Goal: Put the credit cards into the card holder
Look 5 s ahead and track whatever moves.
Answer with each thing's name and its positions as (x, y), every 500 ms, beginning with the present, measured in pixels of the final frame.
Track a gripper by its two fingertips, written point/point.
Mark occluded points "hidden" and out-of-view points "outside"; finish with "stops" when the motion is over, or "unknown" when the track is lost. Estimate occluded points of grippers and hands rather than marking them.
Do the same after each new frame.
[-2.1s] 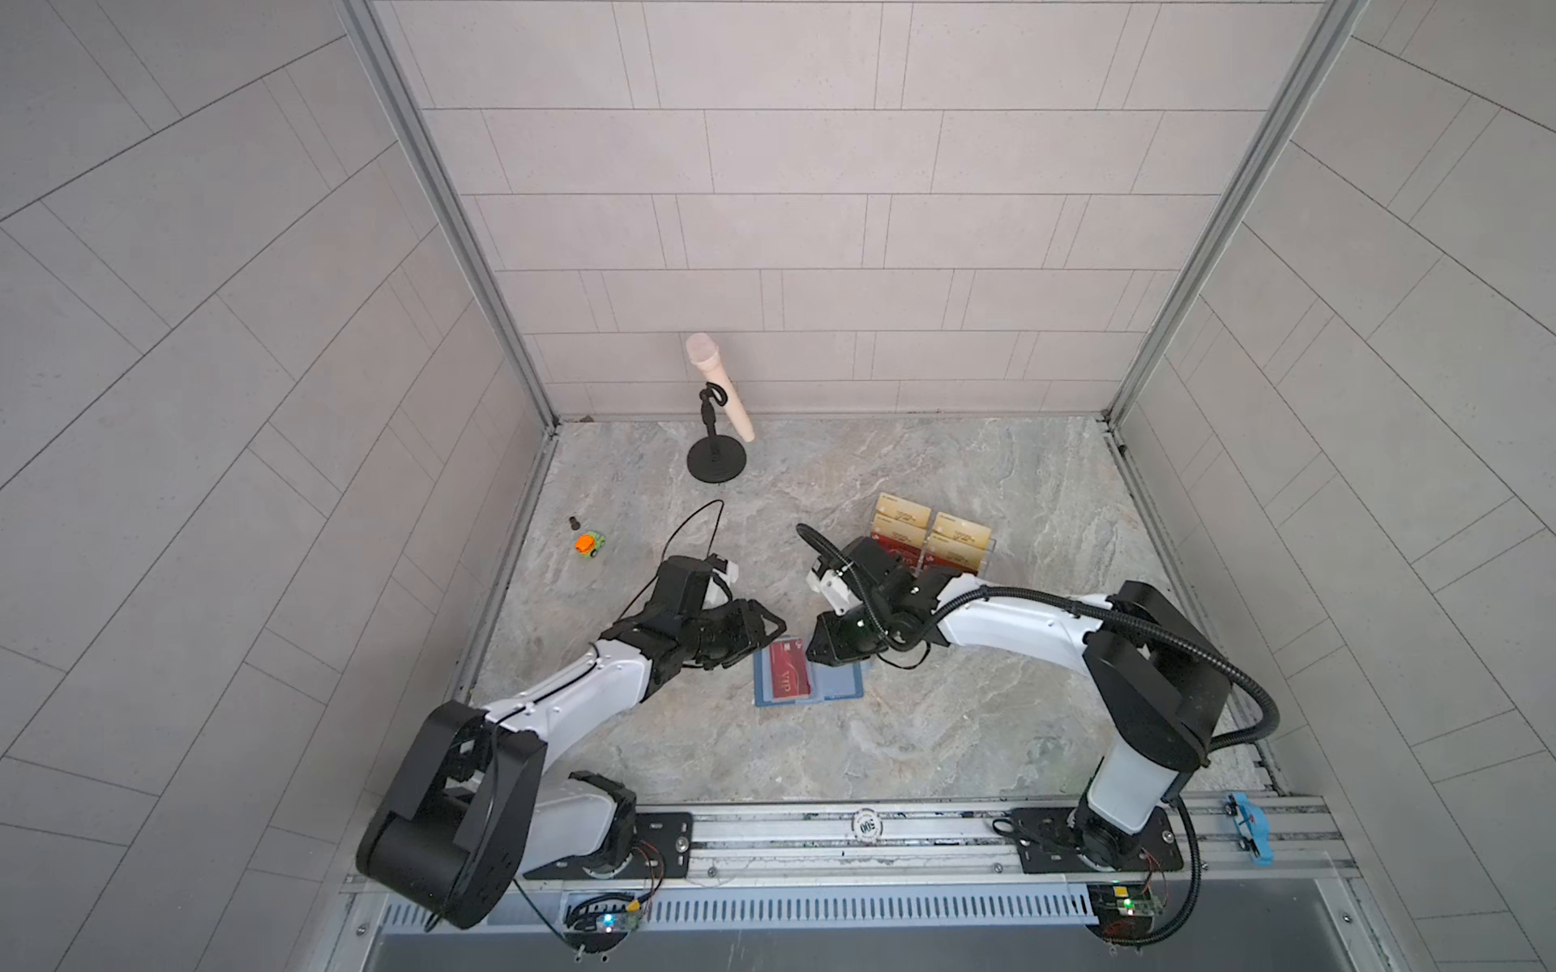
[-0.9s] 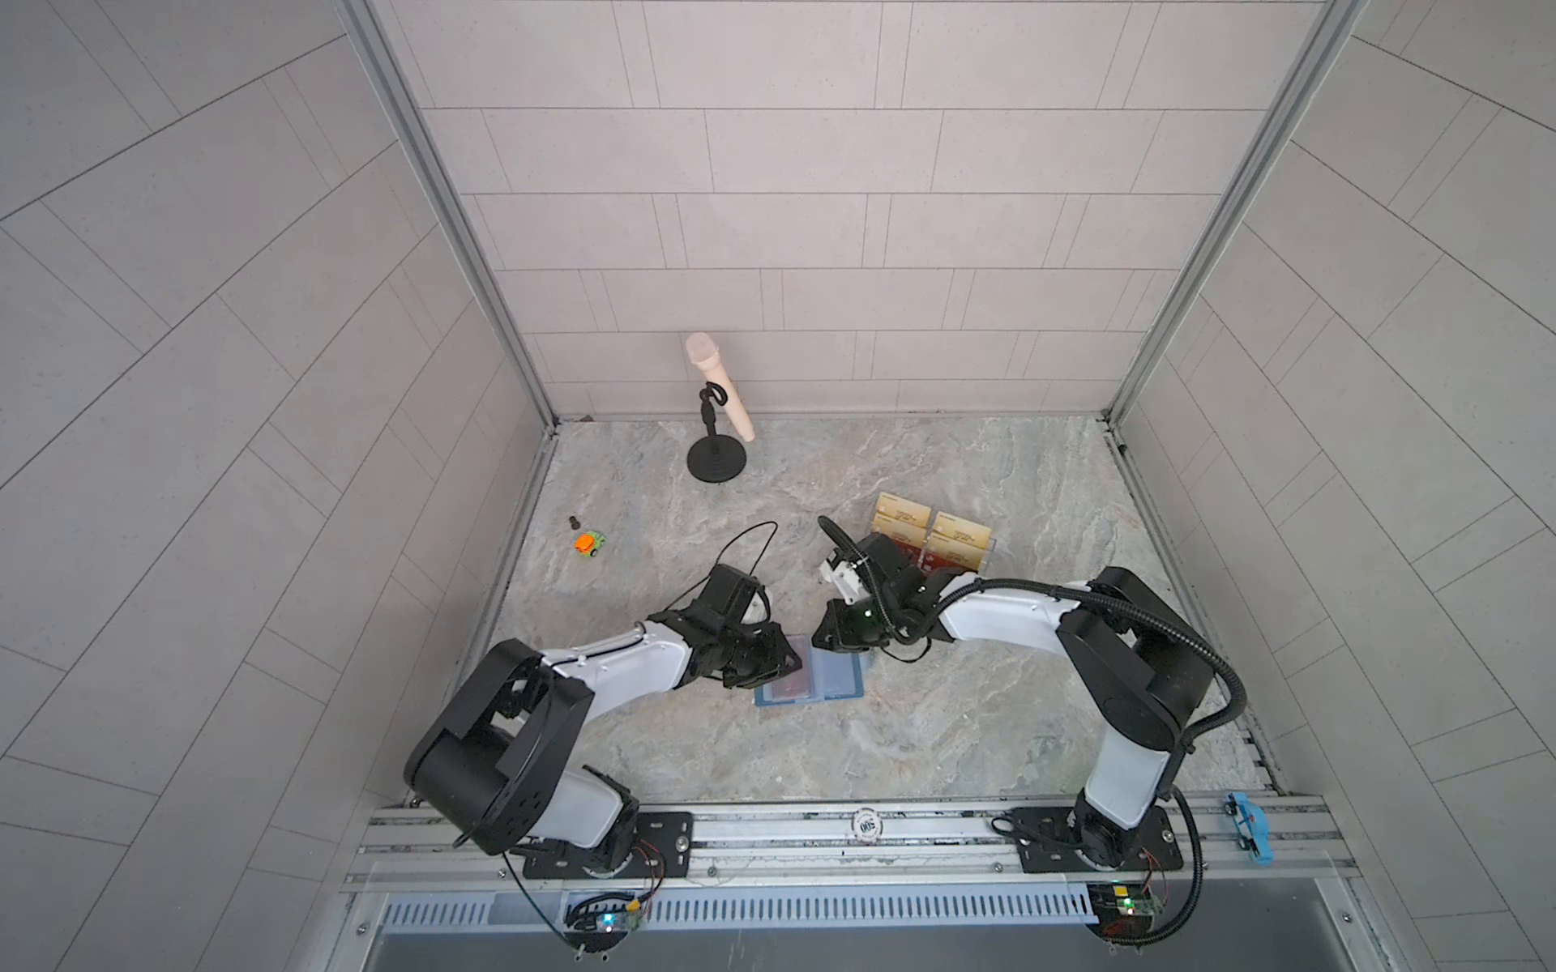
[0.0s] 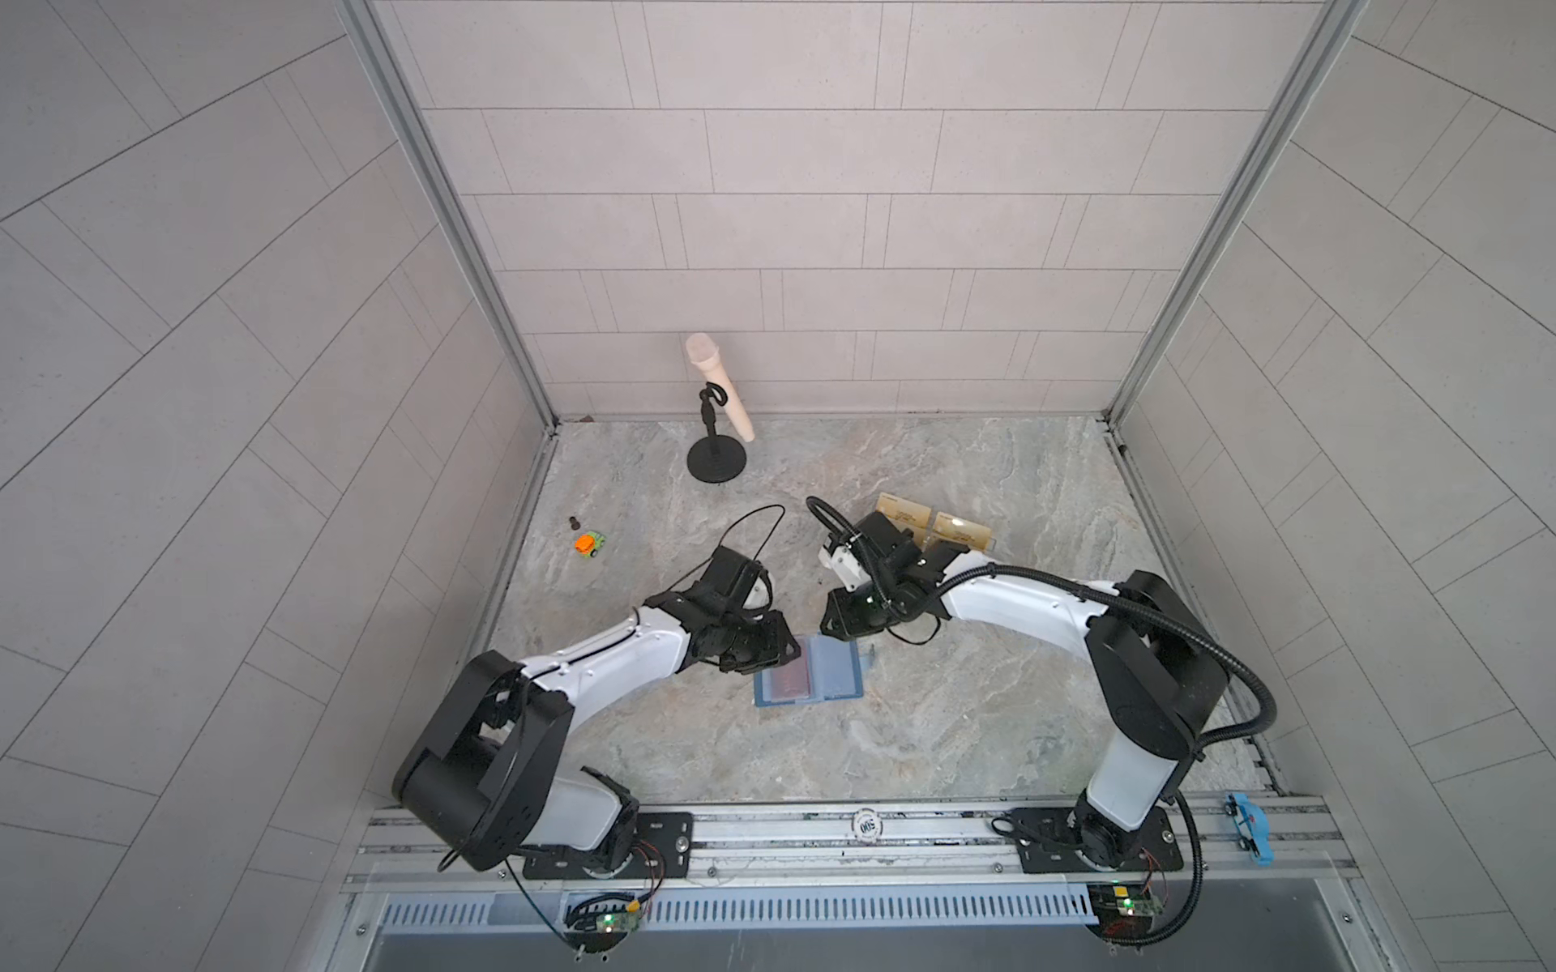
left gripper: (800, 649)/(795, 656) (790, 617)/(785, 627) (792, 615)/(787, 625) (793, 615)/(788, 625) (791, 619)/(786, 629) stops
right gripper: (819, 627)/(829, 634) (912, 554)/(924, 564) (922, 554)/(936, 564) (924, 558)/(938, 566) (925, 566)/(941, 575) stops

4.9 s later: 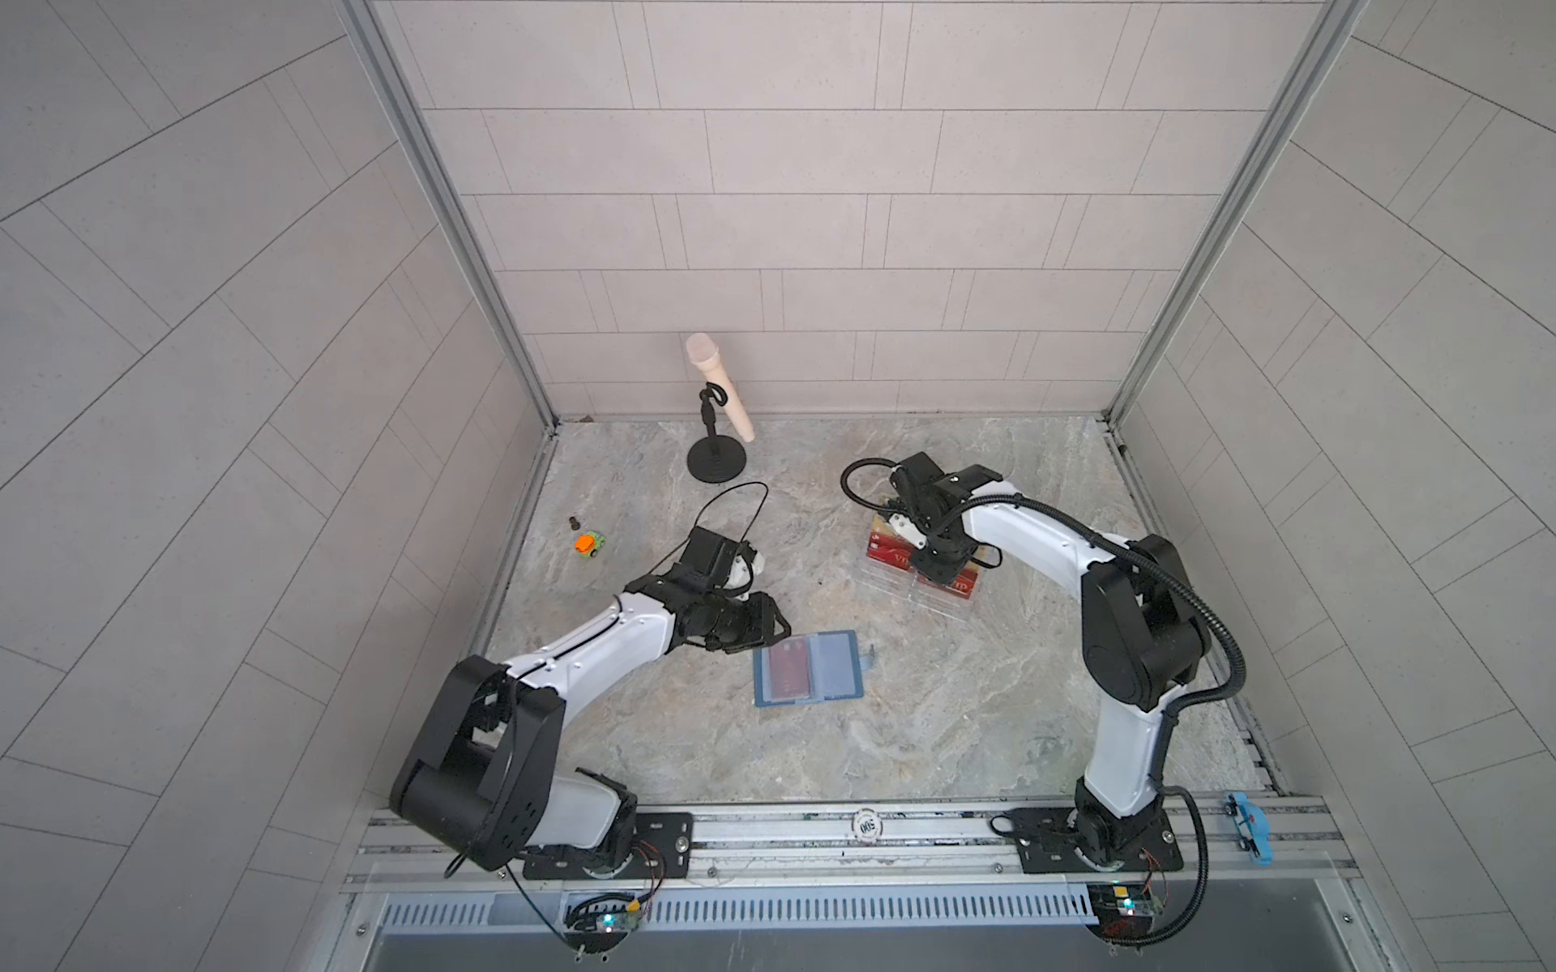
red credit card: (948, 576) (946, 576) (946, 576) (946, 576) (946, 576) (948, 576) hidden (867, 598) (823, 634) (819, 644) (822, 649)
left gripper: (793, 627)/(788, 634) (790, 629)/(785, 637) (790, 632)/(785, 639) (790, 632)/(785, 639) (790, 629)/(785, 637) (790, 625)/(785, 634) (789, 626)/(784, 636) (782, 653)/(777, 665) stops
right gripper: (924, 576)/(941, 583) (917, 583)/(934, 590) (917, 586)/(934, 595) (921, 586)/(936, 593) (926, 588)/(941, 595) (929, 588)/(943, 595) (917, 566)/(927, 573) (869, 593)/(874, 600) (828, 627)/(833, 635) (822, 637)/(827, 644) (824, 642)/(829, 649)

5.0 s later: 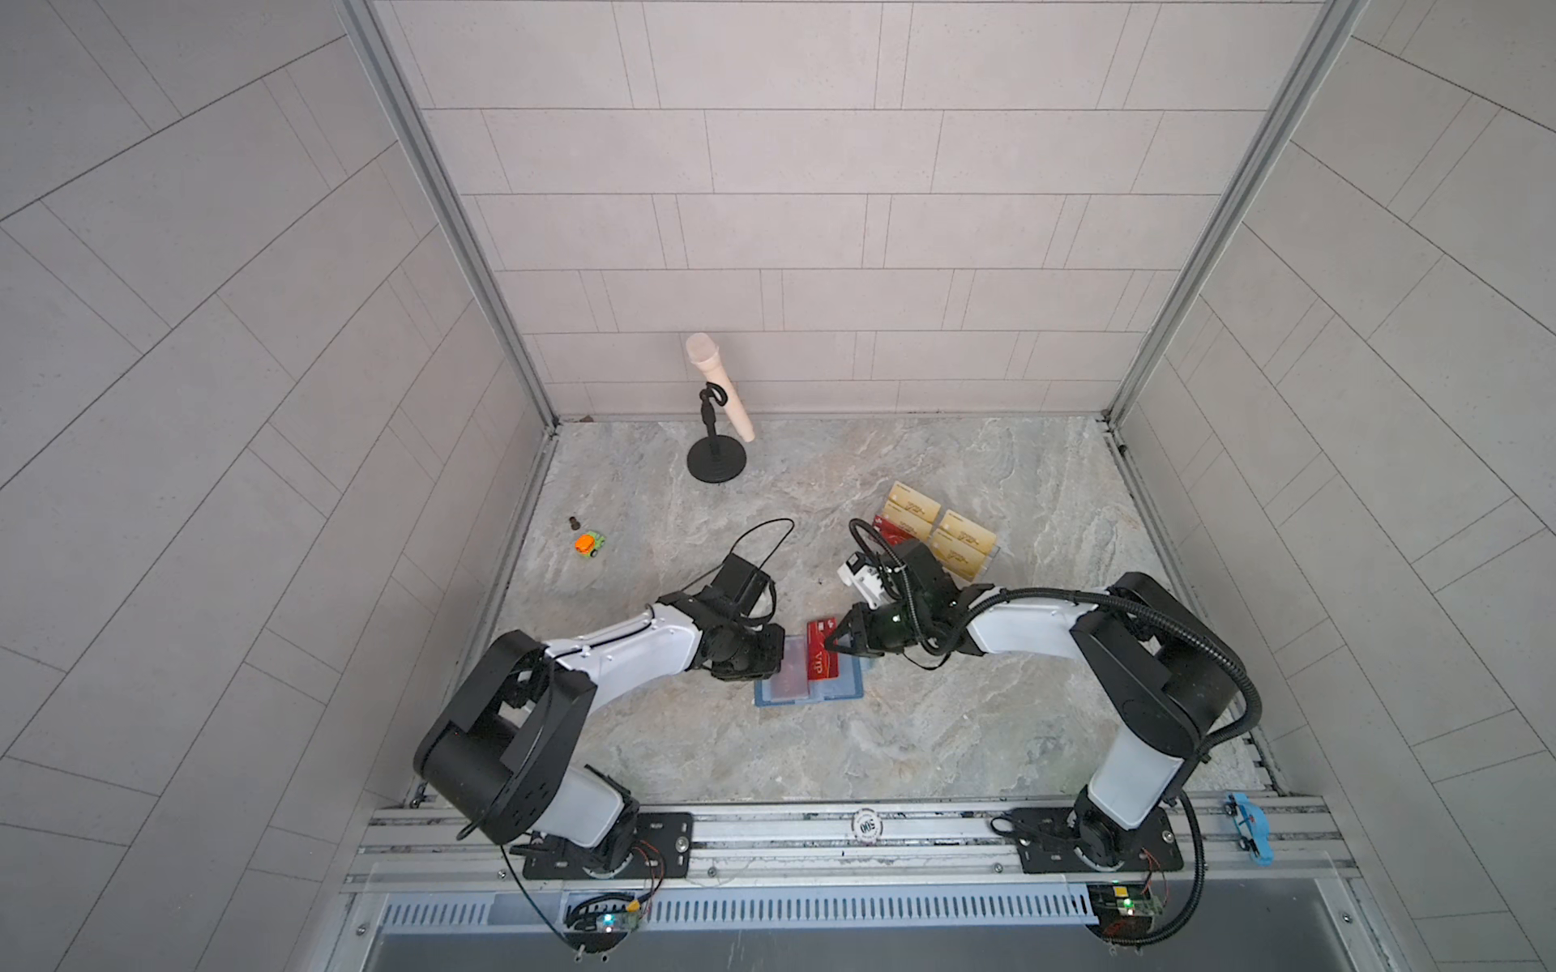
right gripper: (824, 642)/(829, 649) (824, 646)/(829, 654) (824, 650)/(829, 657) (822, 655)/(827, 662) (820, 657)/(825, 664) (818, 658)/(823, 665) (814, 661)/(820, 669) (811, 671)/(824, 679) (808, 678)/(827, 688) (797, 678)/(817, 688) (785, 671)/(805, 680)

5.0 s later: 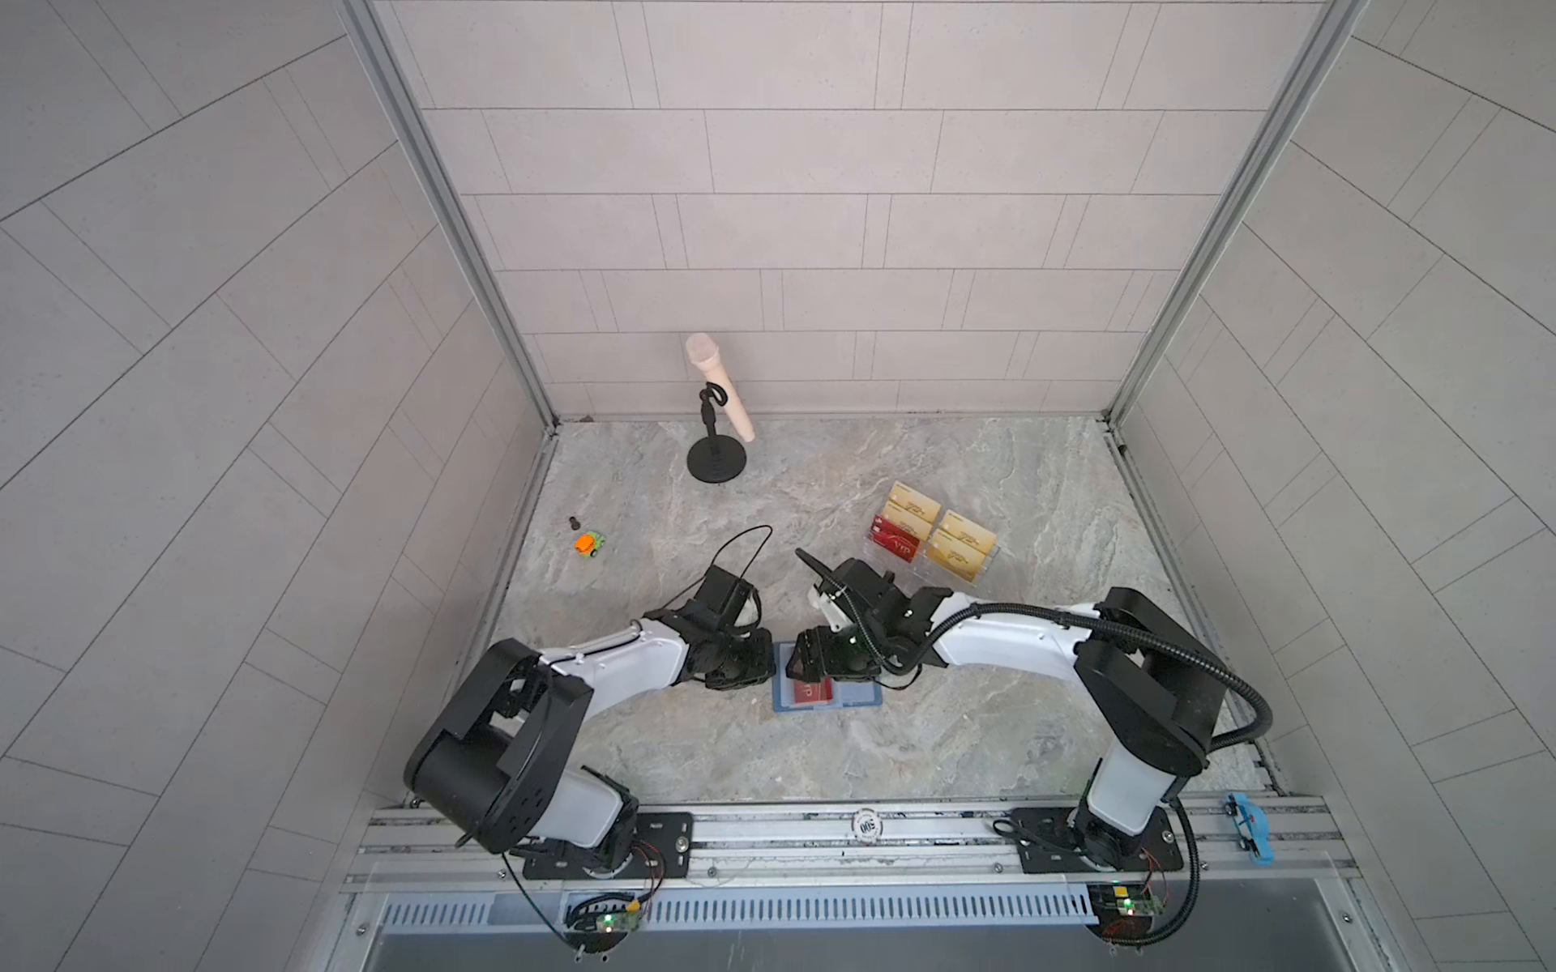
left gripper: (773, 666)/(768, 678) (771, 666)/(766, 678) (771, 666)/(766, 678) (768, 666)/(763, 678) (809, 650)/(803, 660) (838, 641)/(830, 651) (845, 645)/(831, 657) stops
right gripper: (785, 671)/(805, 680) (793, 661)/(810, 671) (788, 673)/(807, 683) (793, 673)/(810, 683) (828, 669)/(840, 678) (851, 666)/(861, 676) stops

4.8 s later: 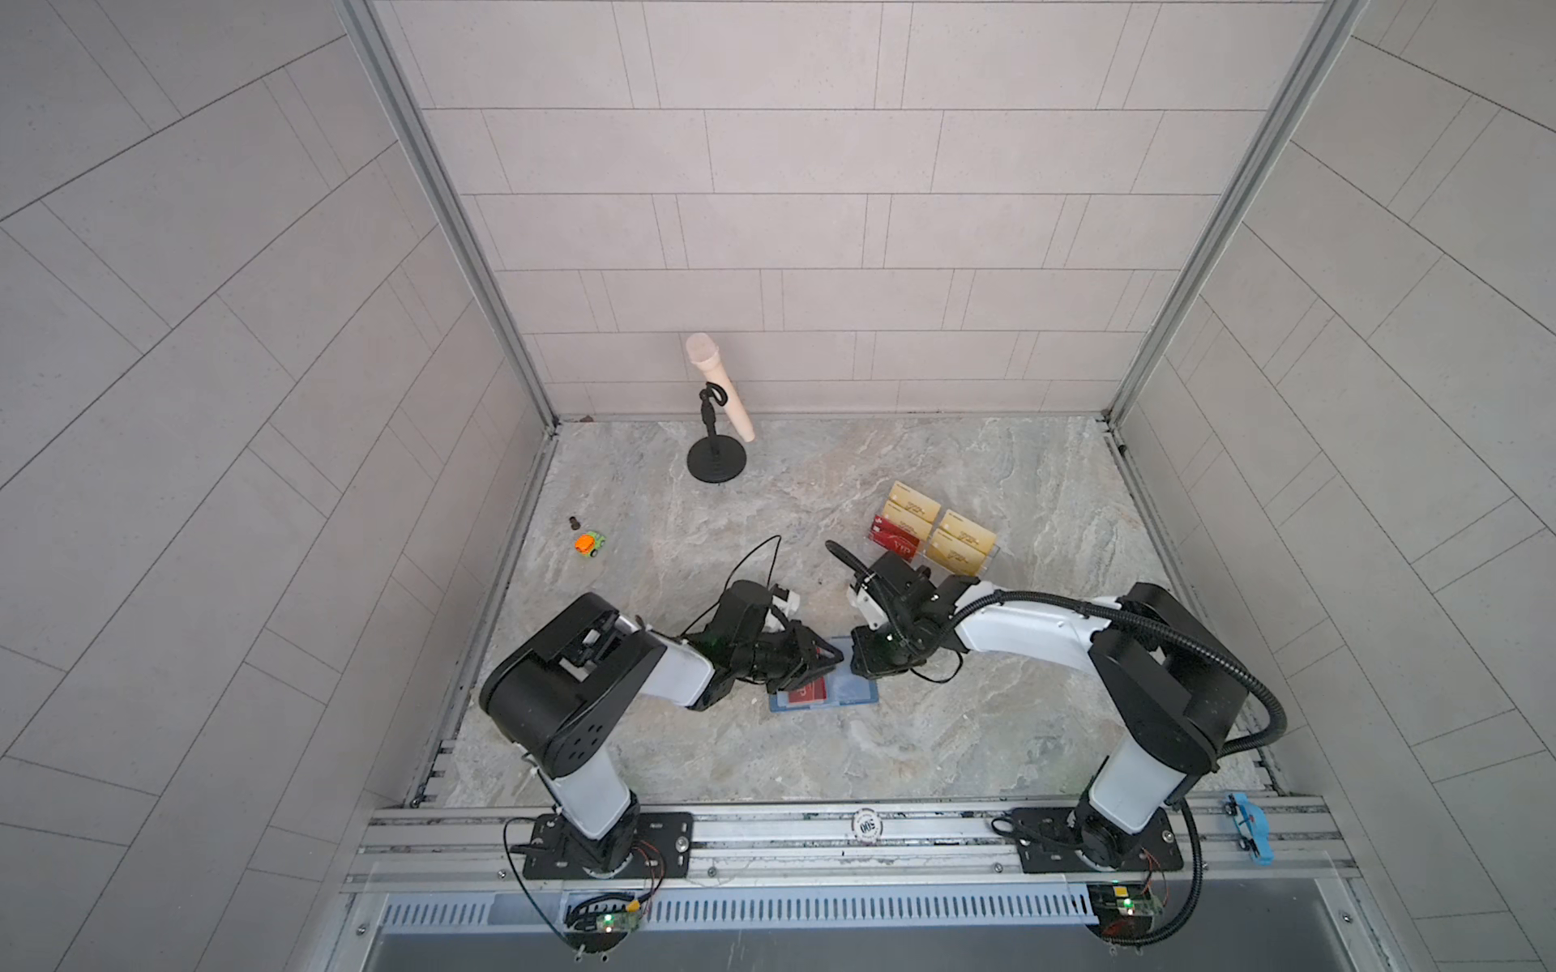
left gripper: (844, 654)/(834, 666) (844, 658)/(836, 668) (842, 659)/(836, 668) (841, 659)/(836, 668) (841, 661)/(836, 669) (841, 661)/(836, 670) (842, 659)/(836, 668) (833, 661)/(827, 671) (792, 662)/(786, 673) (762, 662)/(755, 674) (762, 671)/(755, 682)
right gripper: (851, 666)/(861, 676) (853, 666)/(863, 676) (858, 658)/(867, 668) (866, 653)/(873, 663) (868, 657)/(876, 666) (862, 658)/(871, 667) (856, 659)/(866, 668) (848, 661)/(858, 671) (831, 662)/(840, 672) (808, 659)/(817, 668) (789, 655)/(797, 662)

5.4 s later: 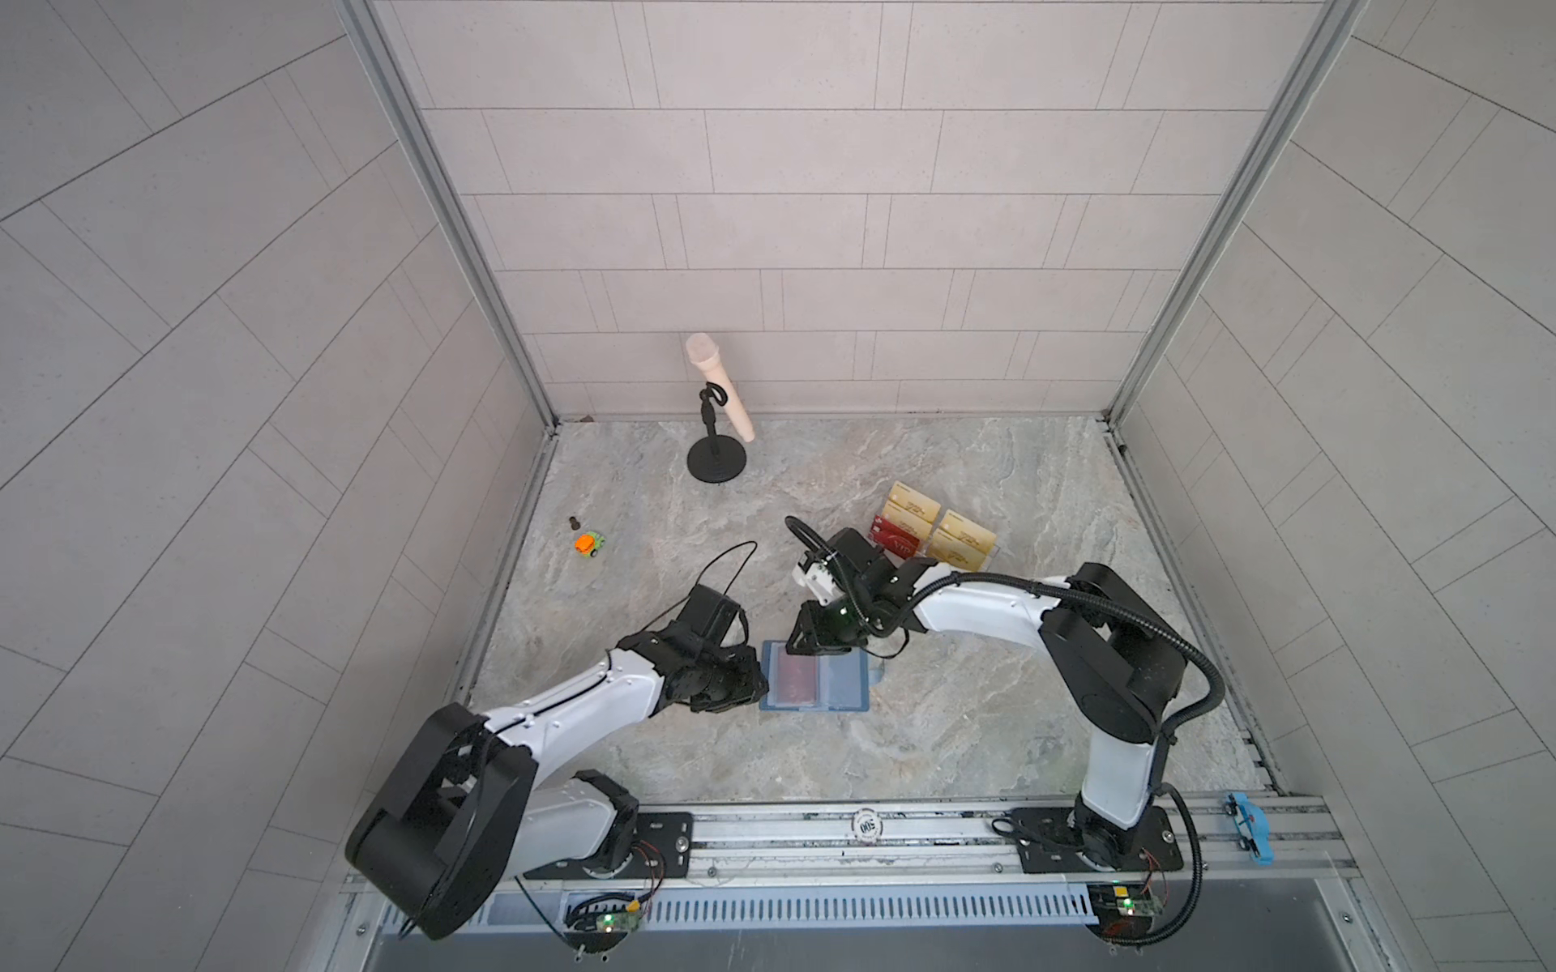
red credit card: (892, 537) (892, 537) (892, 537) (892, 537) (892, 537) (892, 539) (891, 538) (890, 537) (882, 556) (872, 581) (866, 595)
left gripper: (768, 685)/(761, 695) (779, 644)/(772, 657) (781, 640)/(774, 650) (780, 642)/(773, 651) stops
right gripper: (785, 646)/(793, 654) (849, 546)/(861, 555) (871, 520)/(887, 530) (871, 522)/(888, 532) (867, 529)/(883, 539) (868, 534)/(883, 544) (869, 536)/(883, 545) (870, 537)/(883, 547) (870, 553)/(881, 562) (870, 573)/(879, 581) (870, 586)/(878, 593)

